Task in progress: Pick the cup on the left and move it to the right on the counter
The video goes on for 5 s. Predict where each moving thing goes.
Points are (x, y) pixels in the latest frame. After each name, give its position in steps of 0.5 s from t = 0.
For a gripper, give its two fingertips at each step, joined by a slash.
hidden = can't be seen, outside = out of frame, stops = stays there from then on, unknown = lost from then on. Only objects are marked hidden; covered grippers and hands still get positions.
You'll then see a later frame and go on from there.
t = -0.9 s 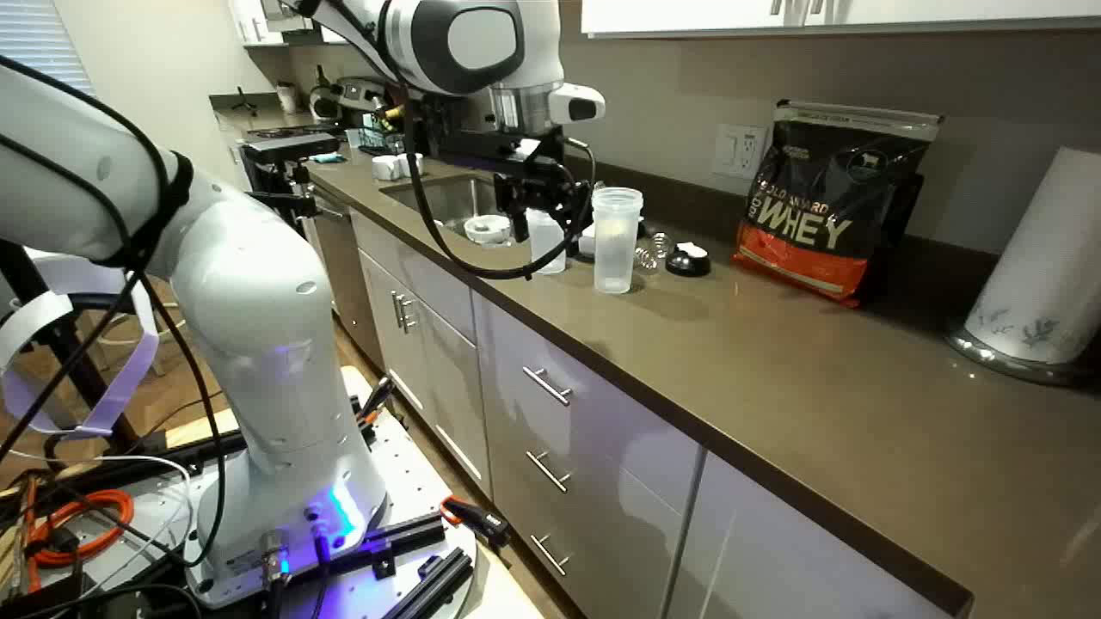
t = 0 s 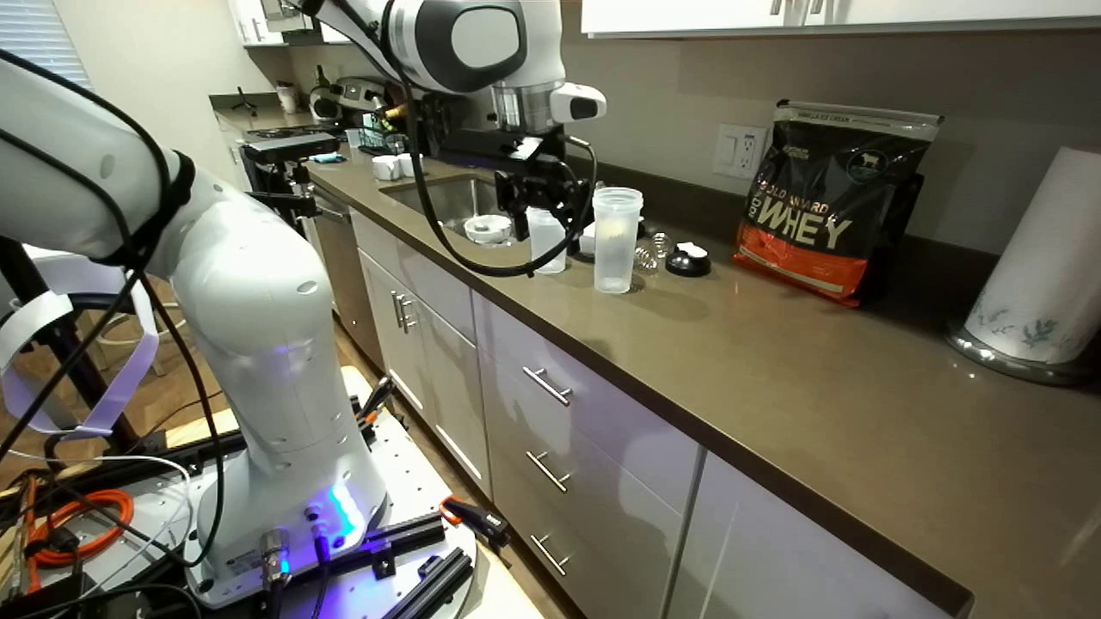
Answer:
short translucent plastic cup: (547, 237) (547, 237) (547, 237) (547, 237) (547, 237) (547, 236) (546, 235) (545, 234) (541, 232) (536, 231) (572, 260)
gripper: (572, 253)/(526, 240) (577, 239)/(532, 230) (569, 223)/(529, 213) (553, 203)/(514, 195) (539, 202)/(501, 195) (536, 216)/(506, 211) (532, 225)/(521, 224) (529, 224)/(526, 224) (515, 208)/(511, 208) (512, 207)/(507, 207) (550, 235)/(546, 234)

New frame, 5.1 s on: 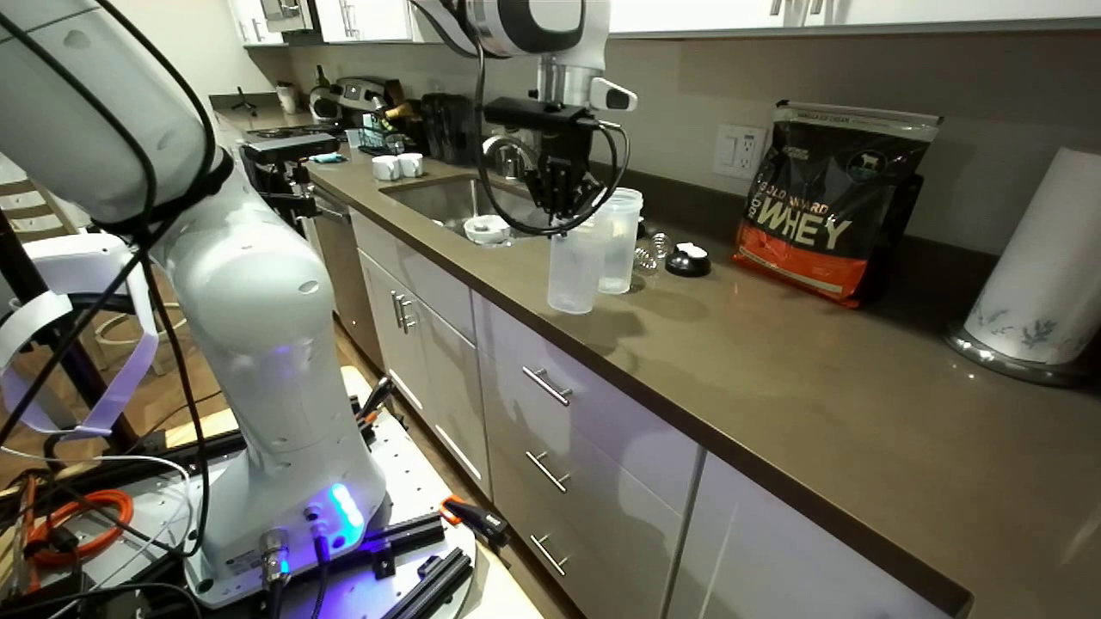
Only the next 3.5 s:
short translucent plastic cup: (578, 265) (666, 280) (741, 280) (789, 310) (803, 346) (819, 351) stops
gripper: (559, 240)/(555, 238) (643, 257)/(639, 255) (717, 257)/(712, 256) (764, 286)/(759, 285) (782, 319)/(777, 316) (800, 324)/(795, 321) (804, 329)/(793, 322) (824, 324)/(785, 305)

